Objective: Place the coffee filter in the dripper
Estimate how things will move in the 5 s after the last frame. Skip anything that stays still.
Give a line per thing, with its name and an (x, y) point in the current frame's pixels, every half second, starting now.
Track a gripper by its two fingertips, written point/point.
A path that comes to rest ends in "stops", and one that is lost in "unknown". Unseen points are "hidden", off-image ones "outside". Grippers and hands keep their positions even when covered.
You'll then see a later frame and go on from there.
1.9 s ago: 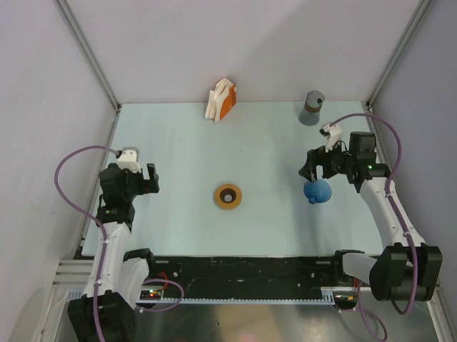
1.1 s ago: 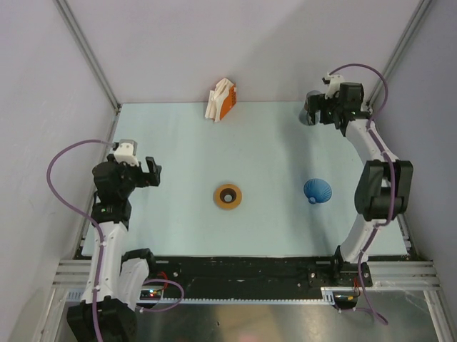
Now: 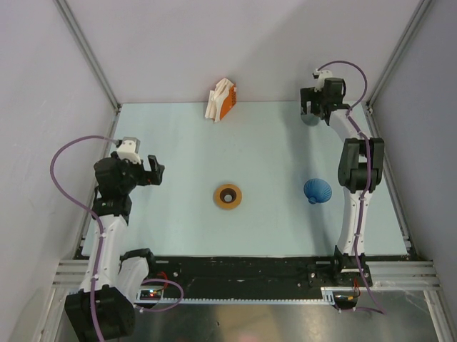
glass carafe: (311, 108) (311, 109) (311, 109) (311, 109) (310, 109) (302, 113) (282, 135) (263, 161) (256, 189) (248, 191) (248, 192)
robot's right gripper: (302, 108)/(322, 104) (301, 97)/(316, 93) (303, 105)/(324, 101) (307, 108)/(328, 104) (302, 103)/(321, 99) (299, 101)/(315, 98) (282, 118)/(297, 112) (254, 153)/(265, 141) (247, 188)/(254, 172) (236, 191)/(243, 174) (237, 192)/(244, 175)

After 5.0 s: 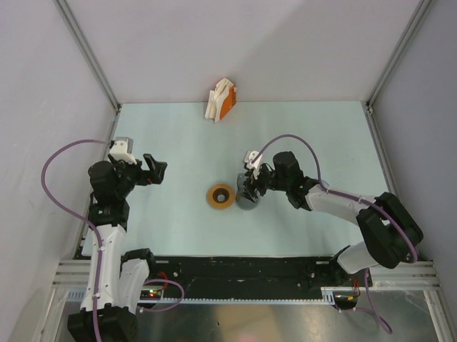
glass carafe: (248, 192) (248, 194) (248, 194) (248, 194) (248, 194) (248, 194) (254, 198) (259, 202) (261, 203) (261, 203) (255, 202)
robot's left gripper: (142, 162)/(165, 163) (143, 162)/(165, 163) (145, 163)/(167, 165) (166, 166)/(185, 175) (215, 172)/(220, 176) (235, 178)/(238, 180) (242, 193)/(245, 196) (251, 204)/(253, 208) (225, 190)/(233, 202) (204, 178)/(215, 191) (202, 178)/(214, 191)
robot's right gripper: (237, 192)/(244, 175) (240, 198)/(247, 177) (255, 200)/(261, 178) (267, 194)/(274, 183) (278, 193)/(282, 190) (277, 195)/(281, 193) (280, 195)/(283, 193) (280, 195)/(283, 194) (277, 202)/(283, 198) (269, 214)/(272, 198) (261, 210)/(264, 194)

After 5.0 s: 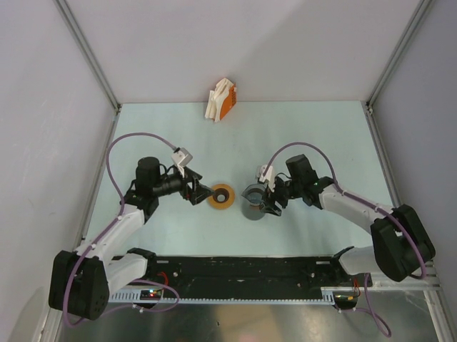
wooden ring holder: (221, 196) (221, 196) (221, 196) (220, 194) (220, 188) (231, 187) (244, 187) (256, 186) (256, 187) (255, 189) (254, 191)
robot's left gripper: (202, 177)/(214, 191) (196, 181)/(209, 184) (208, 193)/(212, 190) (214, 193)/(214, 193) (206, 180)/(206, 180) (225, 185)/(225, 185) (242, 179)/(242, 179) (247, 181)/(247, 181) (247, 182)/(248, 182) (246, 185)/(247, 183) (240, 187)/(247, 183)
robot's right gripper: (261, 210)/(264, 194) (286, 196)/(297, 178) (287, 199)/(299, 185) (288, 197)/(300, 186) (286, 196)/(297, 188) stops

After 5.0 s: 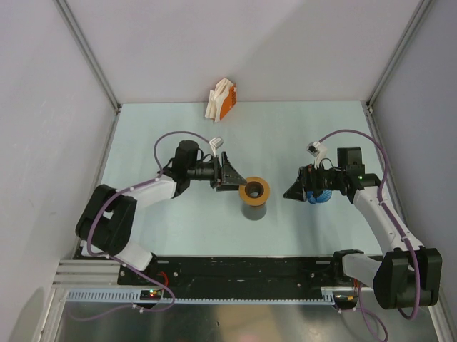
blue ribbed dripper cone: (317, 191) (317, 191) (317, 191) (317, 191) (317, 191) (318, 192) (315, 193) (293, 184) (271, 180) (257, 177) (259, 176)
robot's left gripper: (241, 188)/(247, 183) (234, 185)/(236, 185) (237, 188)/(237, 188) (238, 189)/(240, 189) (197, 160)/(214, 166) (169, 162)/(191, 170) (166, 167)/(188, 175) (170, 171)/(191, 180) (172, 172)/(193, 181) (173, 176)/(193, 186) (174, 177)/(194, 187)
robot's right gripper: (284, 195)/(296, 188) (284, 195)/(295, 188) (284, 195)/(295, 188) (284, 195)/(295, 188) (316, 185)/(333, 179) (326, 194)/(337, 193) (326, 195)/(326, 195) (301, 176)/(301, 176) (280, 173)/(280, 173) (264, 172)/(264, 172) (266, 171)/(266, 171)

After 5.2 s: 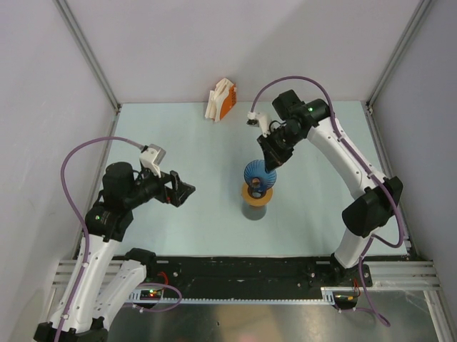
blue ribbed dripper cone: (260, 176) (260, 182) stops
robot's left gripper: (174, 177)/(194, 186) (174, 177)/(194, 186) (174, 177)/(194, 187) (175, 179)/(195, 187) (205, 167)/(221, 179) (227, 176)/(241, 186) (235, 175)/(246, 181) (240, 175)/(248, 179) (246, 177)/(251, 179) stops
robot's right gripper: (267, 171)/(267, 171) (268, 177)/(268, 177) (268, 178)/(268, 178) (263, 177)/(269, 170) (278, 175)/(286, 168) (271, 183)/(277, 178) (270, 177)/(274, 175) (271, 175)/(273, 175) (270, 176)/(271, 176) stops

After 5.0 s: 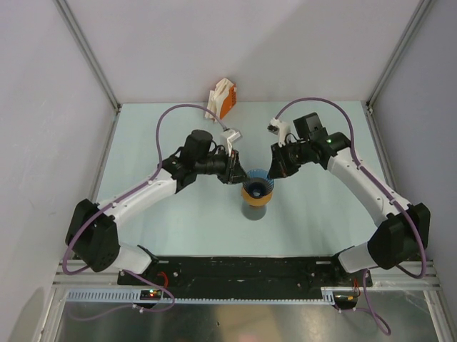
robot's left gripper: (248, 178)/(250, 180) (248, 178)/(250, 179) (242, 174)/(250, 181) (223, 135)/(239, 146) (203, 104)/(214, 106) (200, 100)/(203, 100) (205, 106)/(208, 105) (209, 105)/(212, 104) (214, 107)/(216, 106) (216, 107)/(217, 106) (216, 112)/(216, 112)
robot's right gripper: (269, 177)/(269, 177) (268, 177)/(268, 177) (269, 178)/(276, 174) (277, 160)/(289, 153) (297, 163)/(312, 160) (298, 165)/(313, 162) (299, 163)/(314, 161) stops

